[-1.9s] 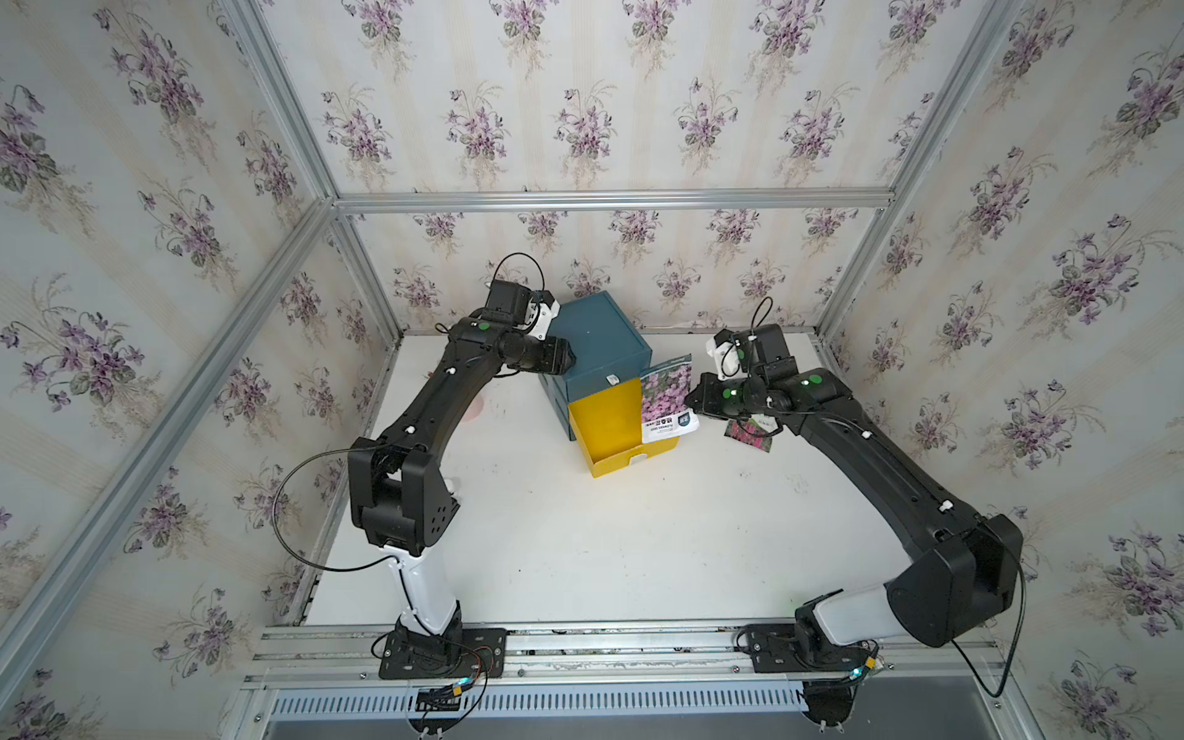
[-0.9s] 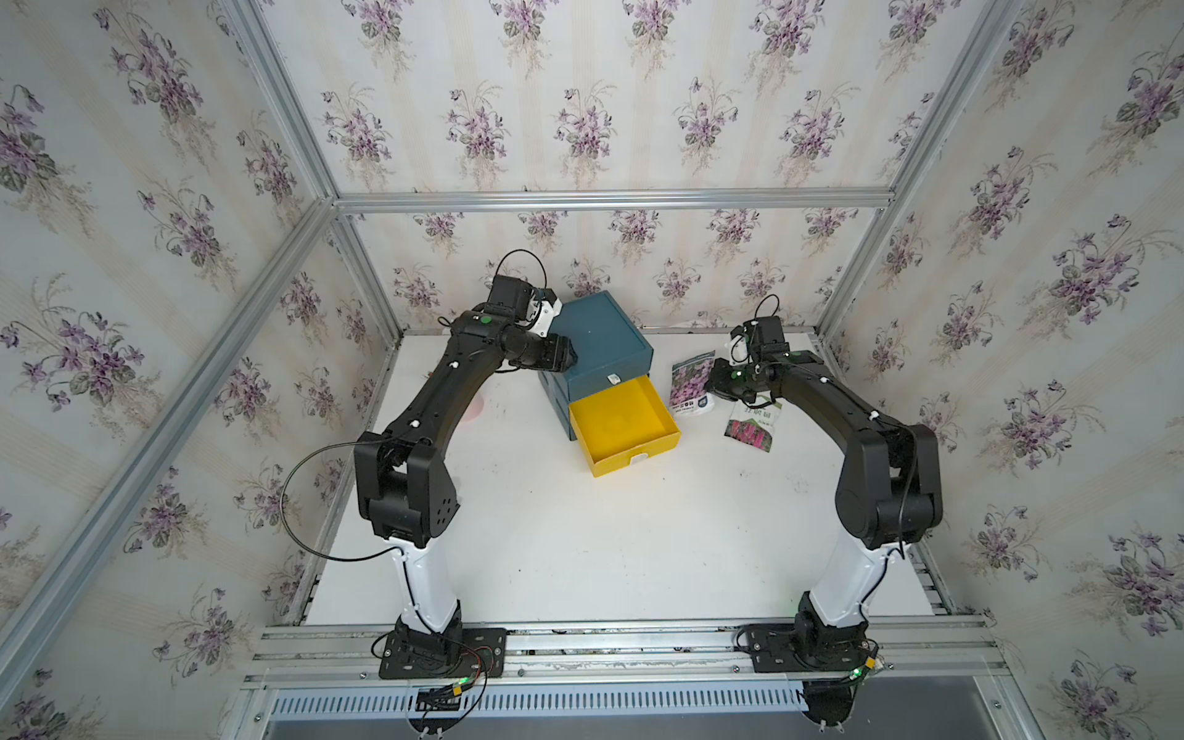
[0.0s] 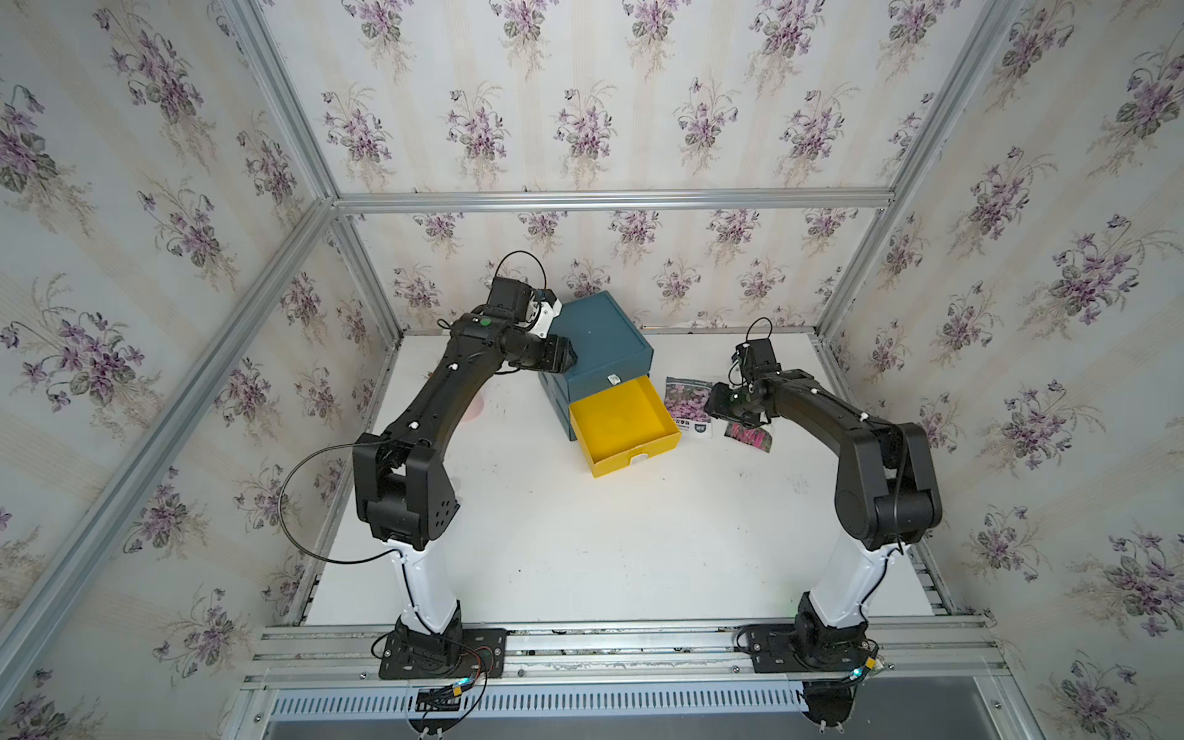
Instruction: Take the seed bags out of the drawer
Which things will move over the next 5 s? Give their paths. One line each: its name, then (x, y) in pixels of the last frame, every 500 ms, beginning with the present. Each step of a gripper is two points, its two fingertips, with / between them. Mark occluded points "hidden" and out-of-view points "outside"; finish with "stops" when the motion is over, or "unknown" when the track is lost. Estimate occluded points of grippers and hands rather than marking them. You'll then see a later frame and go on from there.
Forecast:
yellow drawer: (623, 425) (623, 425) (623, 425) (623, 425) (617, 414) (606, 397) (597, 382) stops
right gripper: (703, 403)/(705, 411) (684, 425)/(688, 438) (649, 468)/(657, 481) (631, 470)/(640, 483) (622, 450)/(631, 465) (611, 428)/(619, 443) (603, 410)/(609, 424) (602, 405)/(608, 420) (607, 415)/(613, 428) (607, 425)/(614, 435) (605, 424)/(613, 434)

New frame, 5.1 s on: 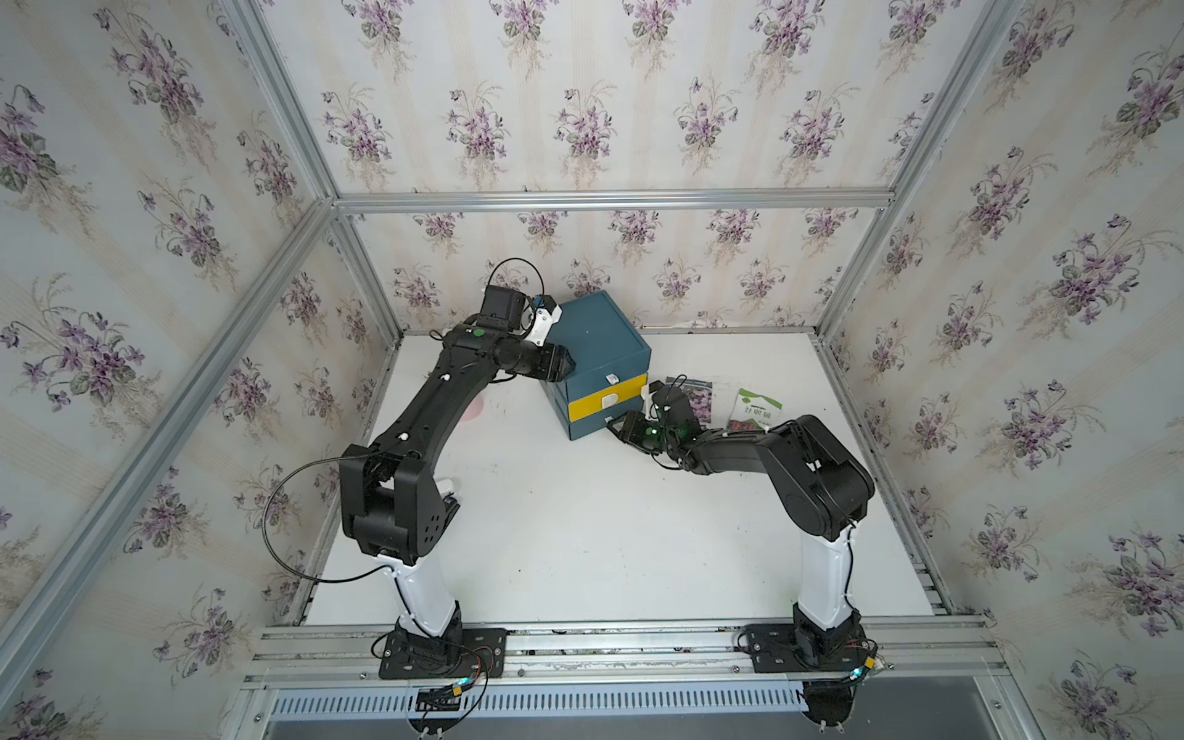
teal drawer: (592, 392) (592, 392) (592, 392) (592, 393) (595, 400) (601, 415) (608, 438) (612, 452) stops
bright green seed bag: hidden hidden hidden hidden hidden (591, 415) (598, 438) (603, 451) stops
right gripper: (605, 424)/(612, 433) (605, 422)/(612, 429) (607, 420)/(611, 425) (609, 422)/(613, 427) (611, 432)/(615, 436) (615, 449)/(618, 455) (621, 475)/(624, 480) (626, 490)/(630, 495) (631, 495)/(634, 501) (625, 484)/(631, 493) (618, 455)/(625, 466)

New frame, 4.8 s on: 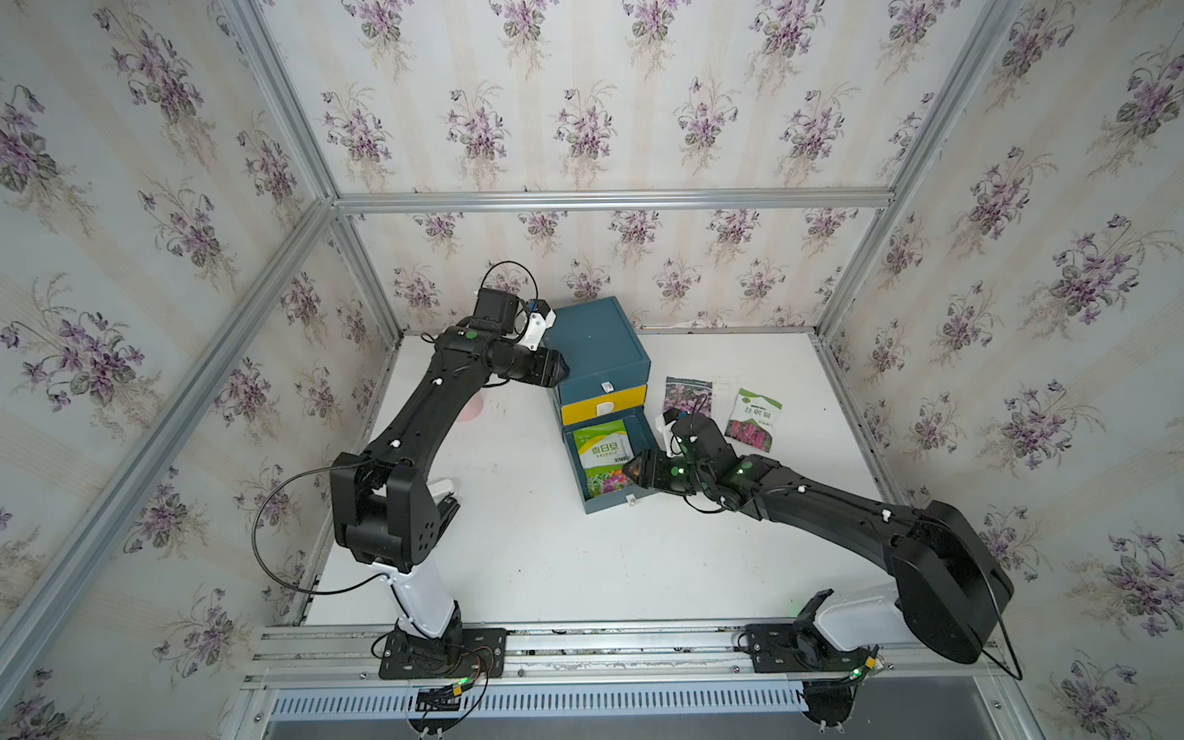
bright green seed bag: (607, 457) (607, 457) (607, 457) (606, 458) (603, 459) (601, 459) (601, 460) (606, 458) (615, 453) (630, 445) (674, 436)
right gripper: (622, 466)/(629, 477) (612, 438)/(620, 450) (612, 446)/(620, 457) (610, 451)/(617, 462) (607, 455)/(614, 466) (607, 457)/(613, 467) (611, 461)/(615, 469) (617, 458)/(620, 466) (625, 450)/(627, 456) (639, 442)/(641, 447) (683, 435)/(685, 441)

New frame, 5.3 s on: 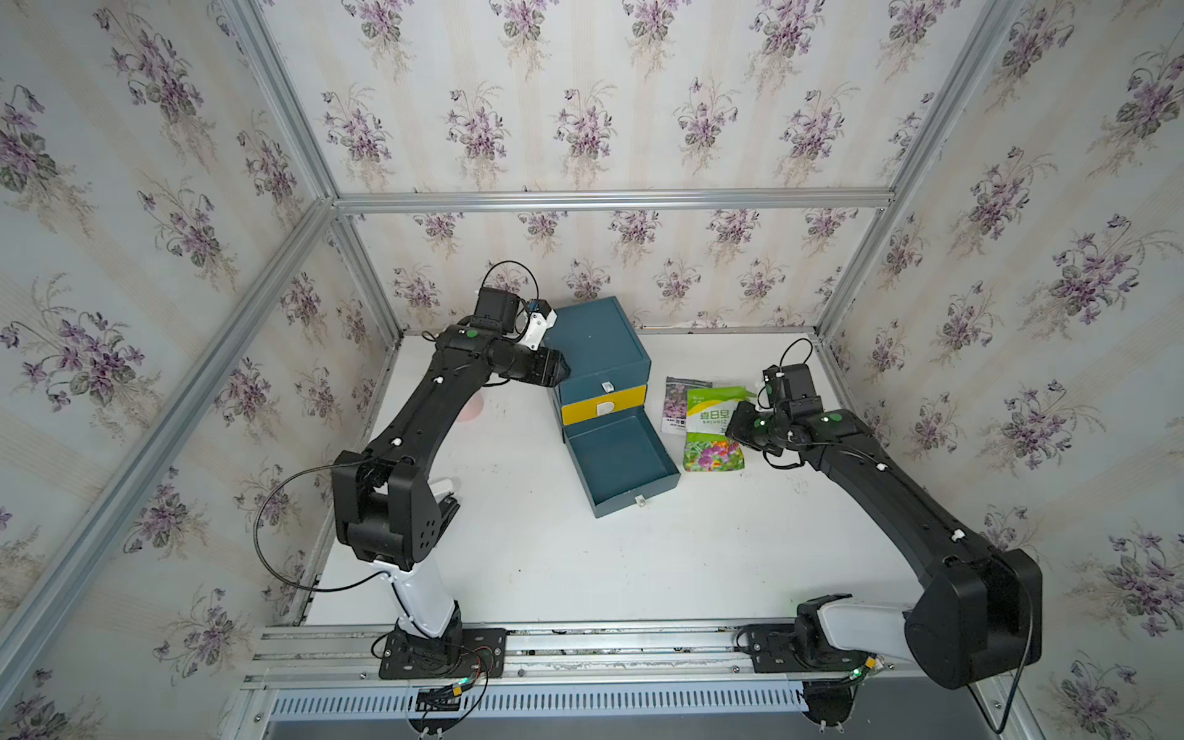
teal drawer: (622, 461) (622, 461) (622, 461) (622, 461) (622, 461) (622, 461) (622, 461) (619, 455) (614, 444) (605, 424) (599, 409)
bright green seed bag: (716, 429) (725, 460) (724, 481) stops
right gripper: (725, 431)/(727, 437) (732, 458)/(734, 464) (729, 475)/(731, 480) (731, 476)/(735, 485) (714, 480)/(719, 494) (666, 501)/(677, 520) (630, 516)/(647, 541) (615, 506)/(632, 532) (604, 489)/(618, 515) (592, 464)/(603, 490) (588, 444)/(598, 470)

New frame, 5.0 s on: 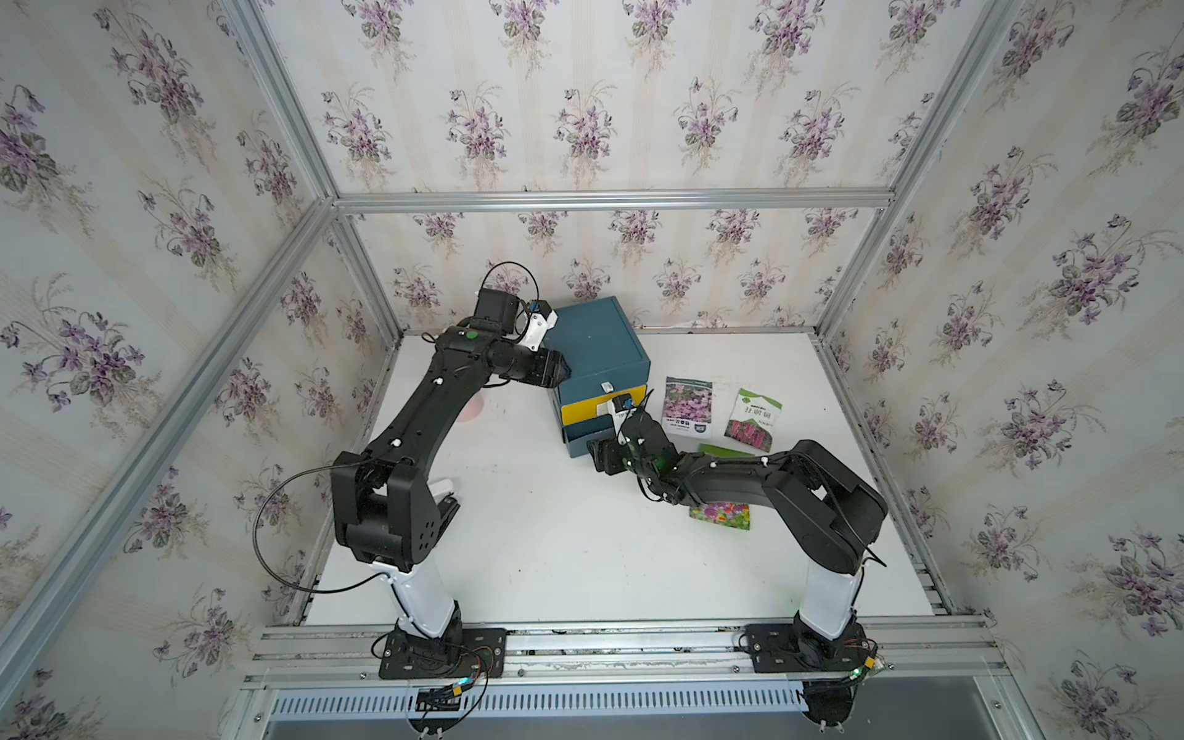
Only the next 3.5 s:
left gripper: (572, 364)/(570, 376) (572, 364)/(570, 376) (571, 364)/(569, 377) (569, 364)/(567, 377) (556, 362)/(554, 381) (529, 401)/(526, 428) (512, 426)/(510, 454) (498, 433)/(496, 462)
right gripper: (588, 444)/(598, 470) (583, 429)/(590, 457) (586, 426)/(592, 454) (591, 423)/(596, 451) (634, 416)/(638, 443) (697, 396)/(700, 423) (730, 410)/(730, 437) (746, 431)/(742, 457)

